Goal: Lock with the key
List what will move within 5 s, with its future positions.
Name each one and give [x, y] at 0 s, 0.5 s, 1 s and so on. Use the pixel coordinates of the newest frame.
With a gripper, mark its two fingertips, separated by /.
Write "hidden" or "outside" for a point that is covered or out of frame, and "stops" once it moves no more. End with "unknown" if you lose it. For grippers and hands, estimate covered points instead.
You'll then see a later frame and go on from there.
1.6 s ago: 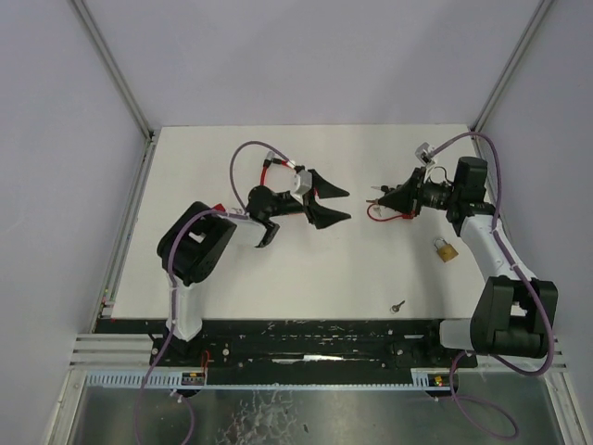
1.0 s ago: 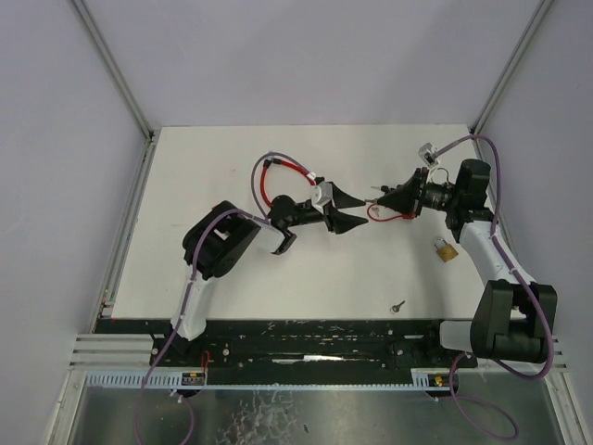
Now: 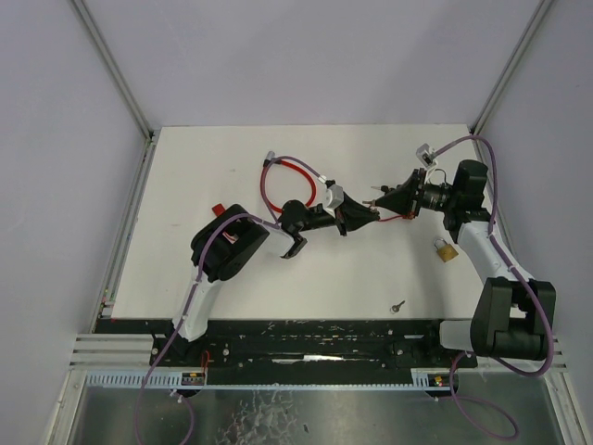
small silver key pair: [372, 205] [359, 201] [343, 198] [317, 197] [291, 196] hidden [290, 196] [290, 196] [290, 196] [290, 196] hidden
robot's left gripper: [378, 211]/[378, 213] [373, 212]/[373, 214] [341, 194]/[341, 195] [292, 190]/[293, 190] [274, 189]/[286, 189] [286, 161]/[309, 173] [278, 197]/[302, 211] [289, 209]/[308, 220] [288, 213]/[305, 227] [294, 233]/[308, 240] [333, 184]/[353, 205]
robot's right gripper: [376, 201]/[376, 201] [375, 208]/[380, 200] [387, 205]/[394, 194] [388, 216]/[397, 202] [389, 216]/[398, 203] [394, 217]/[406, 202] [399, 217]/[412, 202] [401, 217]/[414, 202] [406, 222]/[421, 206] [407, 233]/[421, 215] [406, 231]/[421, 213]

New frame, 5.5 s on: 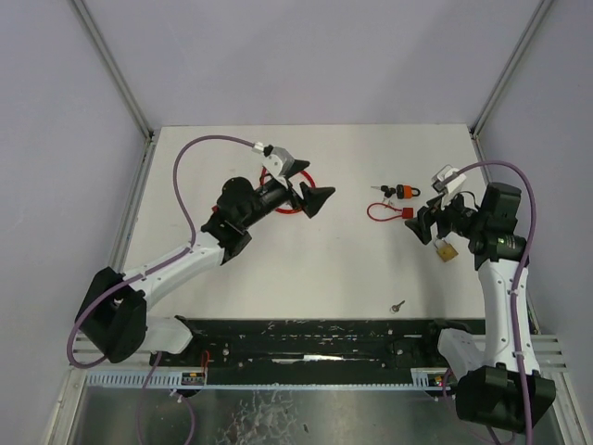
orange padlock: [407, 192] [407, 192] [407, 192] [407, 192] [407, 192] [407, 192] [403, 192] [396, 193] [388, 193] [376, 196] [362, 199]
black-headed keys: [385, 192] [385, 192] [385, 192] [385, 192] [385, 192] [385, 193] [383, 194] [377, 195] [371, 196] [359, 201] [346, 206]
robot's left gripper: [312, 164]/[336, 188] [303, 174]/[326, 195] [296, 173]/[318, 192] [296, 174]/[318, 194] [297, 176]/[318, 196] [297, 177]/[318, 196] [298, 177]/[318, 197] [301, 180]/[321, 198] [316, 185]/[329, 199] [328, 179]/[340, 185] [335, 189]/[348, 197]
robot's right gripper: [407, 221]/[427, 203] [404, 214]/[423, 202] [410, 185]/[426, 184] [422, 184]/[428, 184] [419, 190]/[423, 191] [417, 190]/[421, 191] [416, 191]/[418, 191] [408, 193]/[409, 193] [401, 188]/[401, 188] [391, 191]/[391, 191] [375, 193]/[375, 193]

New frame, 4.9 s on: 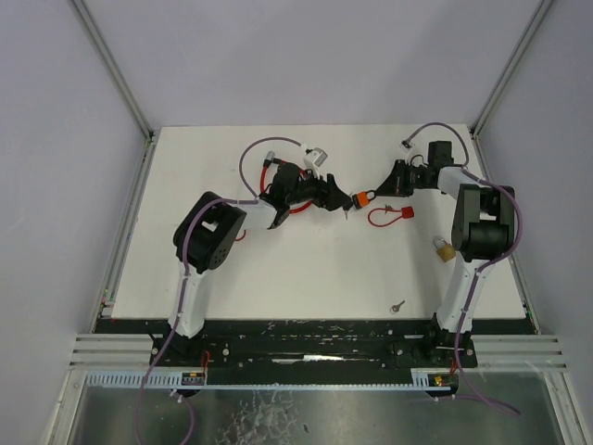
orange padlock: [363, 198] [355, 201] [352, 202] [344, 206] [342, 208] hidden hidden hidden [332, 213] [341, 216] [346, 218]
black-headed keys: [347, 206] [340, 210] [337, 211] [325, 217] [324, 218] [325, 218] [325, 219] [321, 225] hidden hidden hidden
robot's left gripper: [335, 189]/[349, 196] [334, 190]/[347, 203] [331, 193]/[346, 205] [334, 199]/[348, 210] [331, 202]/[345, 213] [329, 193]/[346, 210] [331, 200]/[345, 213] [333, 205]/[342, 213] [327, 206]/[334, 217] [339, 212]/[345, 226] [342, 212]/[348, 226]
robot's right gripper: [376, 193]/[376, 193] [367, 195]/[368, 195] [364, 196]/[364, 196] [360, 197]/[360, 197] [359, 198]/[359, 198] [361, 197]/[362, 196] [366, 193]/[367, 193] [366, 192]/[368, 192] [372, 184]/[381, 178] [360, 220]/[368, 210] [354, 221]/[359, 216]

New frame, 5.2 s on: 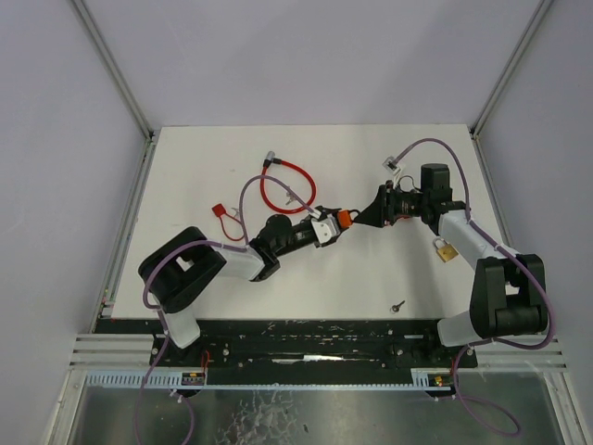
orange padlock: [347, 218] [350, 218] [354, 218] [360, 216] [360, 220] [360, 223] [360, 225] [359, 224] [372, 211] [375, 206] [374, 205]
black-headed keys: hidden hidden hidden [342, 223] [343, 225] [345, 228] [344, 233] [342, 233] [335, 219] [339, 201] [342, 194]
robot's left gripper: [343, 212]/[349, 226] [345, 213]/[351, 227] [343, 206]/[354, 233] [337, 205]/[339, 230] [342, 221]/[341, 238] [349, 225]/[349, 236] [352, 228]/[352, 231] [348, 227]/[348, 228] [337, 215]/[337, 216] [343, 192]/[344, 192] [342, 181]/[343, 181]
robot's right gripper: [354, 219]/[359, 215] [353, 218]/[354, 217] [357, 215]/[357, 215] [369, 213]/[369, 213] [370, 218]/[370, 218] [368, 221]/[368, 221] [367, 223]/[367, 223] [368, 222]/[368, 222] [384, 208]/[384, 208] stops

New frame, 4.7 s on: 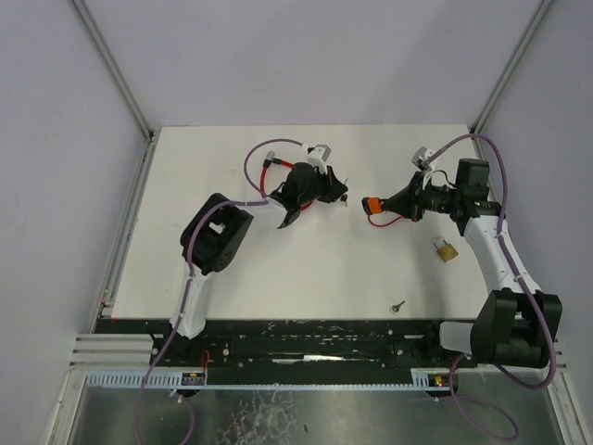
orange padlock: [374, 205] [373, 205] [373, 204] [372, 200] [371, 186] [367, 190] [362, 195] stops
robot's left gripper: [343, 185]/[344, 186] [339, 180]/[345, 180] [320, 180]/[333, 185] [300, 176]/[322, 192] [297, 176]/[320, 192] [297, 176]/[320, 192] [293, 171]/[317, 189] [288, 170]/[314, 189] [284, 169]/[310, 188] [265, 174]/[293, 188] [250, 175]/[280, 186]
robot's right gripper: [383, 203]/[383, 203] [382, 203]/[382, 203] [382, 202]/[382, 202] [380, 197]/[380, 197] [379, 183]/[379, 183] [371, 188]/[372, 188] [376, 185]/[392, 180] [389, 176]/[410, 157] [427, 172]/[456, 155] [428, 175]/[458, 158] [433, 181]/[467, 173]

